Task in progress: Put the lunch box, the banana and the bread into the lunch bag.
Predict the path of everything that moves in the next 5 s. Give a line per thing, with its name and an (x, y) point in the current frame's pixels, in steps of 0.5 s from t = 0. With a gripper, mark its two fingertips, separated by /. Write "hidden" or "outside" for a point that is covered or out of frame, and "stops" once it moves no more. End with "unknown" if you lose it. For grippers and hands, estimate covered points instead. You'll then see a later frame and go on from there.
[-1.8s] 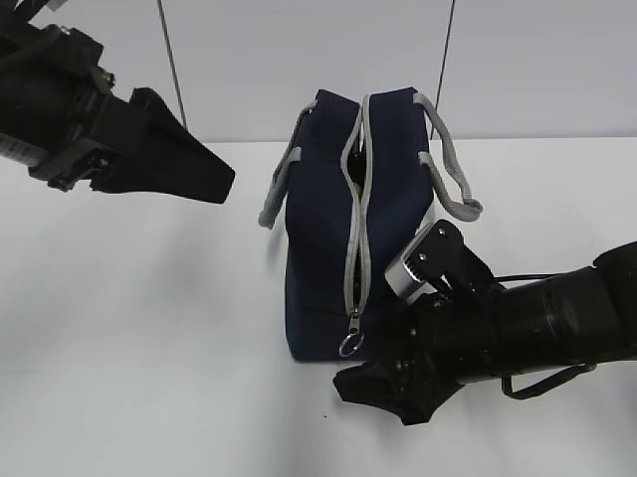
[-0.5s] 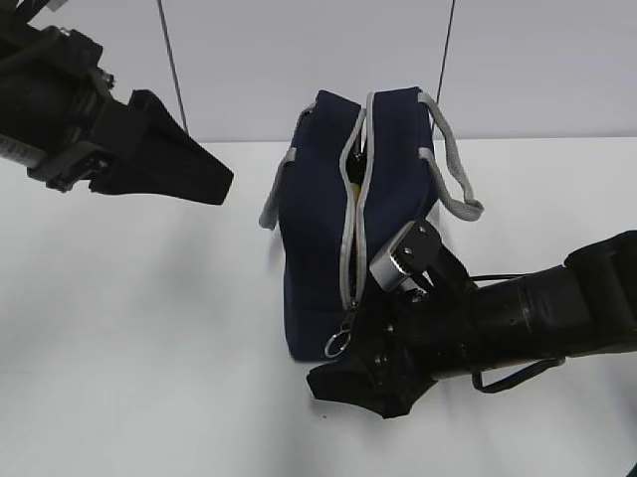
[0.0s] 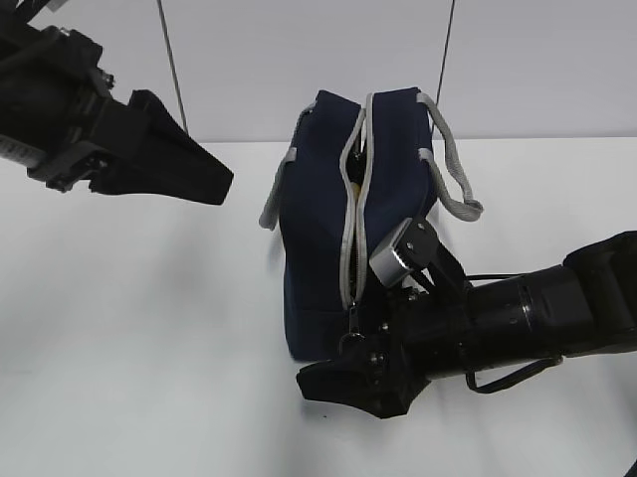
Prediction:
navy lunch bag with grey handles: (356, 225) (358, 225) (357, 225) (357, 225) (357, 225) (358, 225) (359, 223) (360, 218) (359, 213) (359, 210) (363, 205)
robot's left gripper: (199, 184)/(231, 190) (198, 189)/(230, 195) (198, 189)/(230, 196) (198, 189)/(230, 196) (197, 190)/(229, 197) (197, 192)/(229, 199) (197, 193)/(229, 200) (197, 194)/(229, 201) (196, 194)/(227, 202) (192, 194)/(223, 206) (205, 196)/(233, 212)
robot's right gripper: (300, 400)/(318, 356) (317, 397)/(335, 360) (334, 385)/(342, 370) (330, 385)/(337, 371) (329, 387)/(330, 384) (340, 387)/(340, 387) (354, 372)/(354, 372) (367, 301)/(367, 301) (363, 245)/(363, 245) (362, 177)/(362, 177) (379, 130)/(379, 130)

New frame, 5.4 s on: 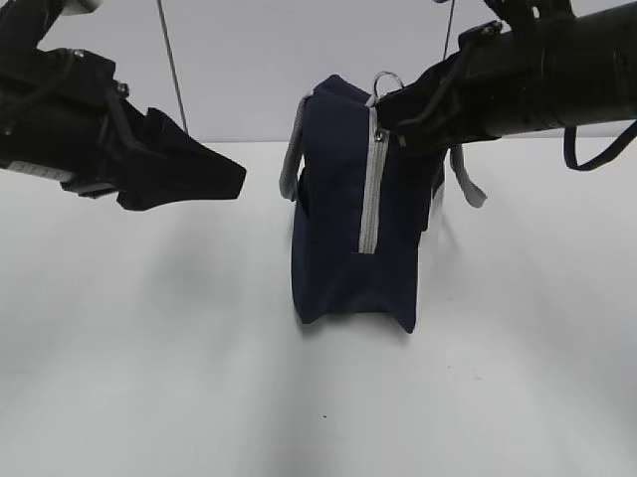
navy lunch bag with grey handles: (365, 201) (360, 206) (359, 209) (359, 209) (359, 209) (358, 209) (355, 213) (353, 224) (353, 233) (354, 240) (355, 246)
robot's left gripper: (217, 170)/(247, 185) (234, 172)/(268, 193) (291, 195)/(320, 210) (306, 217)/(330, 237) (308, 200)/(325, 214) (315, 207)/(315, 207) (316, 223)/(316, 223) (316, 249)/(317, 249) (317, 268)/(317, 269) (314, 287)/(315, 288) (313, 305)/(313, 305)
robot's right gripper: (378, 117)/(378, 117) (362, 137)/(362, 137) (357, 145)/(357, 145) (356, 146)/(356, 146) (356, 146)/(356, 146) (353, 134)/(353, 134) (366, 94)/(366, 94) (360, 114)/(360, 114) (354, 94)/(354, 94) (358, 81)/(358, 81) (337, 79)/(337, 79)

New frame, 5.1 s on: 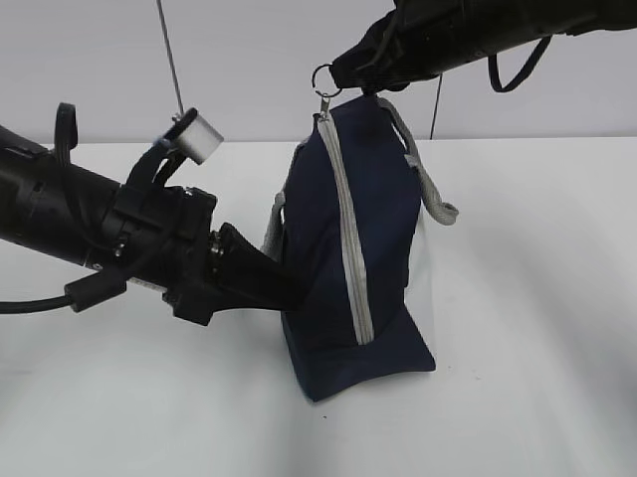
navy lunch bag with grey handles: (355, 247) (359, 251) (359, 251) (361, 252) (367, 258) (364, 264) (358, 265) stops
robot's left gripper: (313, 305)/(313, 305) (312, 231)/(333, 219) (302, 208)/(325, 181) (325, 202)/(326, 201) (334, 231)/(334, 230) (335, 254)/(335, 254) (261, 215)/(276, 171) (212, 176)/(231, 130) (99, 186)/(142, 167) (215, 147)/(248, 112) (287, 141)/(318, 110)
robot's right gripper: (336, 76)/(336, 76) (335, 110)/(335, 110) (335, 114)/(335, 114) (335, 99)/(335, 99) (334, 76)/(334, 76) (339, 91)/(339, 91) (334, 90)/(334, 90) (339, 91)/(339, 91) stops

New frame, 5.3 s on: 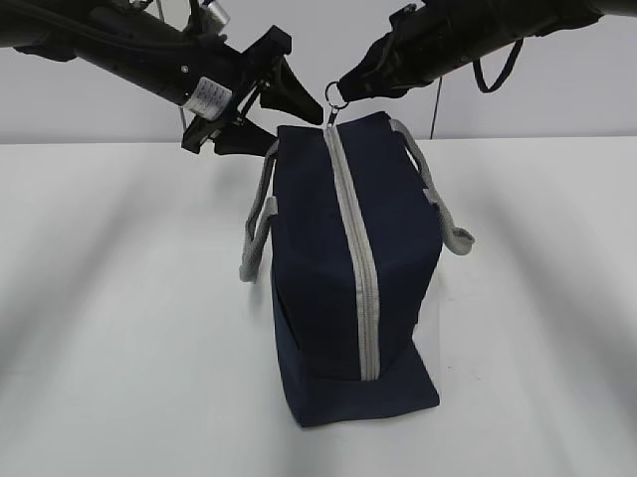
navy lunch bag with grey handles: (355, 266) (355, 269) (355, 264) (352, 254) (341, 255) (327, 256) stops
robot's left gripper: (295, 149)/(324, 121) (317, 147)/(318, 145) (323, 136)/(323, 135) (317, 112)/(318, 112) (309, 116)/(317, 110) (239, 120)/(280, 101) (140, 106)/(190, 101) (28, 170)/(89, 170) outside outside outside
robot's right gripper: (340, 95)/(340, 95) (343, 91)/(343, 91) (344, 115)/(344, 115) (360, 127)/(360, 127) (360, 127)/(369, 121) (356, 51)/(391, 42) (392, 104)/(433, 107) (439, 105)/(490, 111) (566, 166)/(630, 165) outside outside

